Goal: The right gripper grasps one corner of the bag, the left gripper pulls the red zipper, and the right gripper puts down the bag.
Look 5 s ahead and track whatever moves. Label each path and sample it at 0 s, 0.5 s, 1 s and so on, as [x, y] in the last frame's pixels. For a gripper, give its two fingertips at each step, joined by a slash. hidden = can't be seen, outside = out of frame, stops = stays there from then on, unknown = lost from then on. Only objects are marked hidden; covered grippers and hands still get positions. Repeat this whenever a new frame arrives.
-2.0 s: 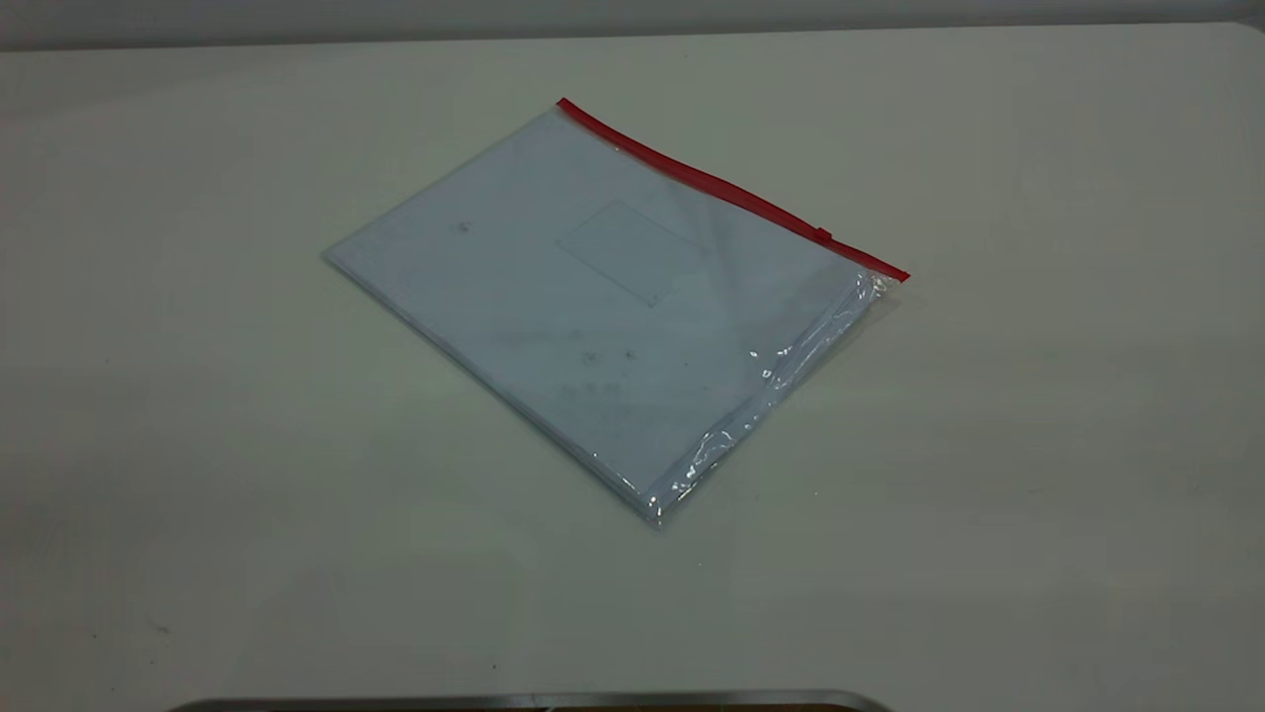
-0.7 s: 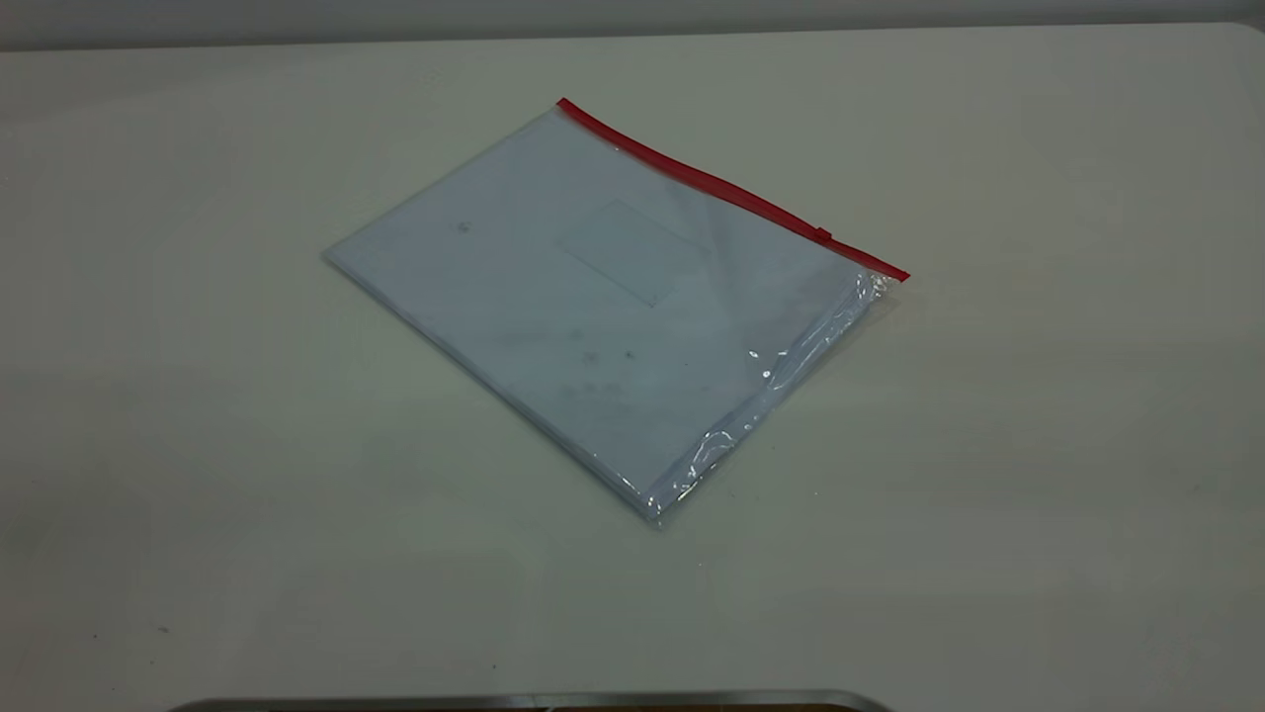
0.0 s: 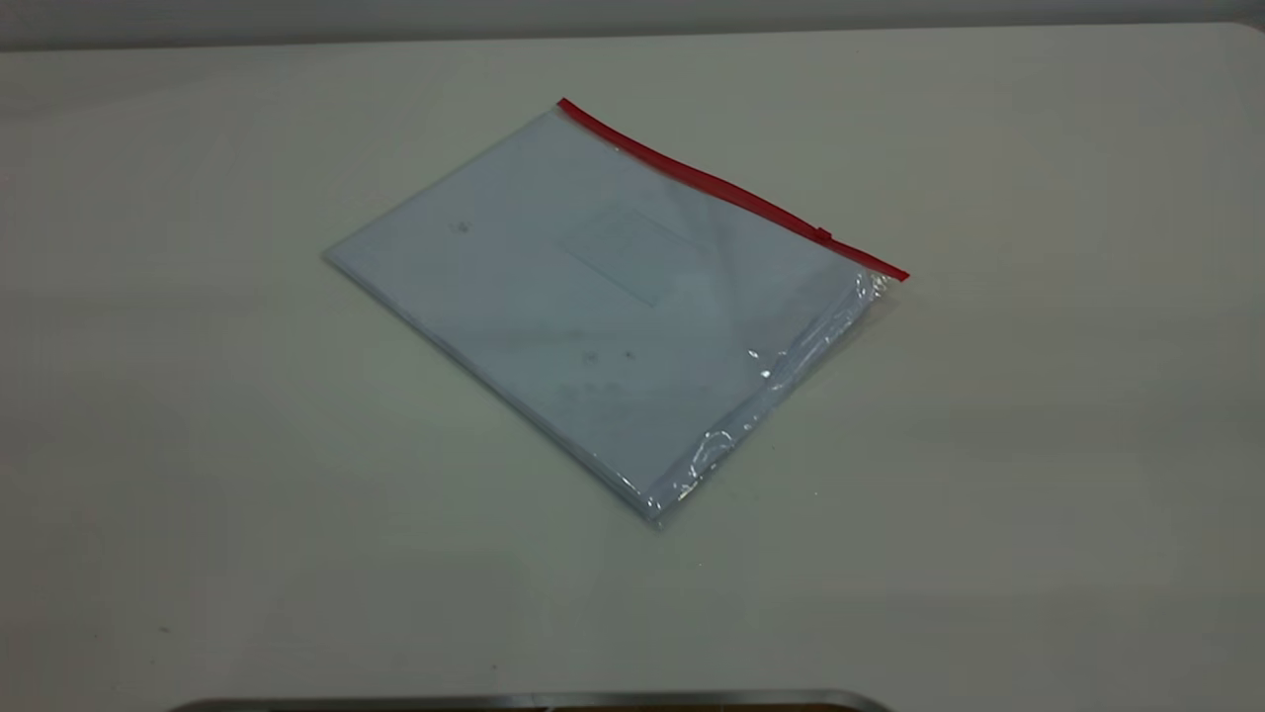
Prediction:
clear plastic bag with red zipper: [617, 295] [617, 295] [617, 295] [617, 295] [617, 295] [617, 295] [613, 292] [610, 290] [599, 281] [587, 298] [565, 367]
robot's left gripper: outside outside outside outside outside outside outside outside outside outside [342, 13]/[393, 40]
robot's right gripper: outside outside outside [1008, 153]/[1075, 187] [927, 249]/[982, 284] [894, 272]/[943, 303] [868, 288]/[913, 319] [785, 285]/[827, 309] [788, 265]/[798, 271] [772, 252]/[774, 252] [763, 265]/[764, 264]

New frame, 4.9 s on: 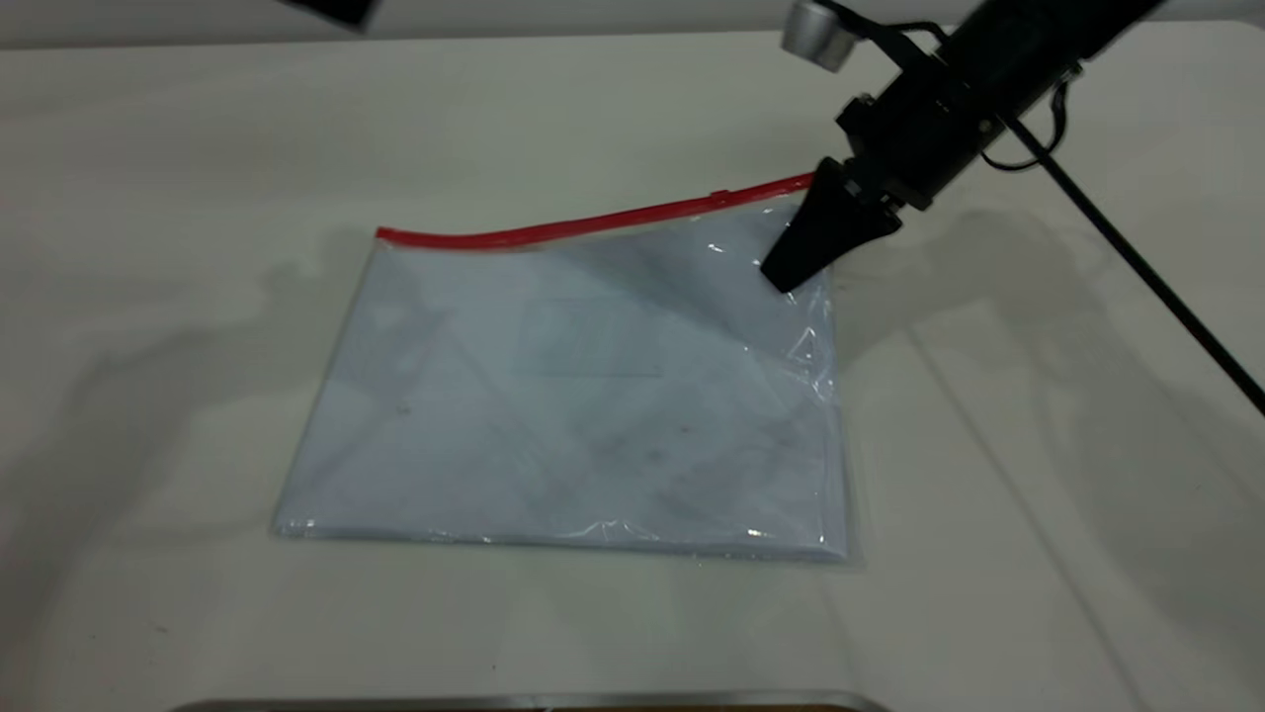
clear plastic bag with red zipper: [587, 384] [507, 316] [486, 269] [485, 271] [484, 271] [485, 271] [486, 272] [488, 273] [498, 274] [510, 274] [546, 272]
robot's left gripper: outside/[363, 5] outside/[473, 12] [540, 39]/[574, 82] [579, 45]/[613, 96] [582, 34]/[622, 79] [615, 48]/[652, 88] [607, 83]/[635, 116] [617, 95]/[626, 106] [618, 95]/[624, 104] [619, 98]/[621, 102] [640, 82]/[643, 85]
robot's right gripper: [781, 276]/[782, 276] [675, 183]/[677, 182] [660, 154]/[661, 152] [659, 160]/[659, 157] [659, 160]/[659, 158] [659, 160]/[660, 158] [660, 161]/[661, 159] [661, 160]/[661, 158] [662, 160]/[663, 158] [663, 161]/[664, 159] [725, 123]/[726, 122]

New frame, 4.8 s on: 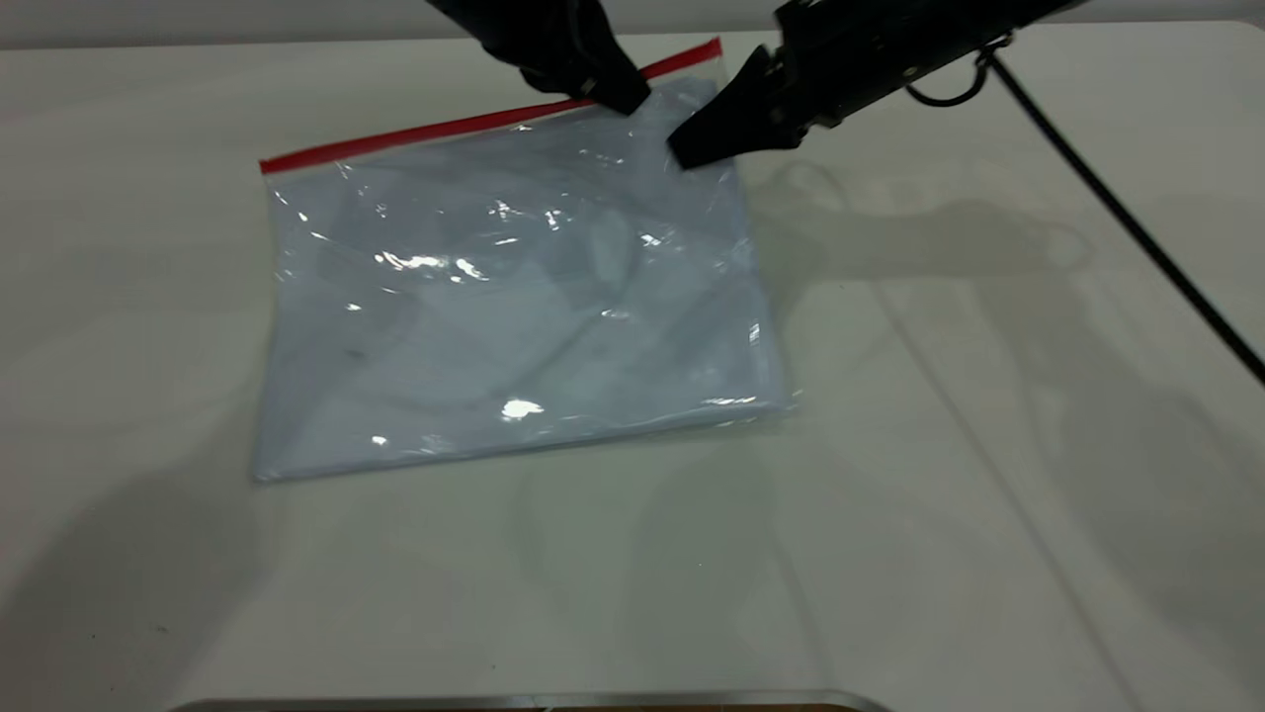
clear plastic bag with red zipper: [518, 275] [589, 268] [639, 262] [670, 257] [690, 263] [726, 284] [723, 305] stops
robot's left gripper: [626, 90]/[628, 94] [639, 80]/[642, 84] [582, 100]/[585, 103] [465, 175]/[467, 177] [409, 209]/[411, 212] [389, 213]/[397, 224] [343, 116]/[386, 147] outside outside outside outside
robot's right gripper: [686, 144]/[687, 142] [768, 105]/[769, 104] [820, 91]/[821, 91] [836, 99]/[837, 99] [843, 102]/[845, 102] [850, 101]/[860, 101] [867, 59]/[907, 61] outside outside outside outside

